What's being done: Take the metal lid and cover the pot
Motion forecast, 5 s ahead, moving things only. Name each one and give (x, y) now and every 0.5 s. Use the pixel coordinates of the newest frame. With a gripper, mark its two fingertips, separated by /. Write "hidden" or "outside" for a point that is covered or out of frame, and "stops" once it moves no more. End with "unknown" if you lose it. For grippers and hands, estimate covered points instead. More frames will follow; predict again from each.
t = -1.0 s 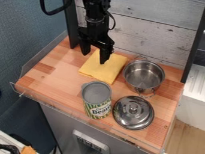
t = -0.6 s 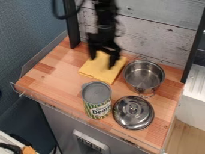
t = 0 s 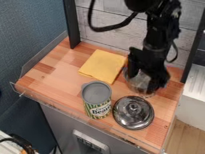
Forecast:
round metal lid: (133, 113) (133, 113) (133, 113) (130, 117) (130, 118) (130, 119) (132, 115) (140, 104) (147, 94) (149, 76) (151, 73)
steel pot with handles: (143, 77) (143, 77) (143, 77) (143, 77) (143, 77) (143, 77) (144, 77) (146, 77) (149, 77) (151, 77) (151, 77)
black robot gripper: (131, 77)/(150, 92) (126, 93)/(144, 109) (131, 102)/(144, 112) (132, 111)/(138, 115) (132, 111)/(137, 113) (124, 109)/(137, 120) (123, 105)/(139, 119) (133, 98)/(144, 107) (143, 92)/(150, 95) (143, 75)/(150, 77) (146, 72)/(153, 74)

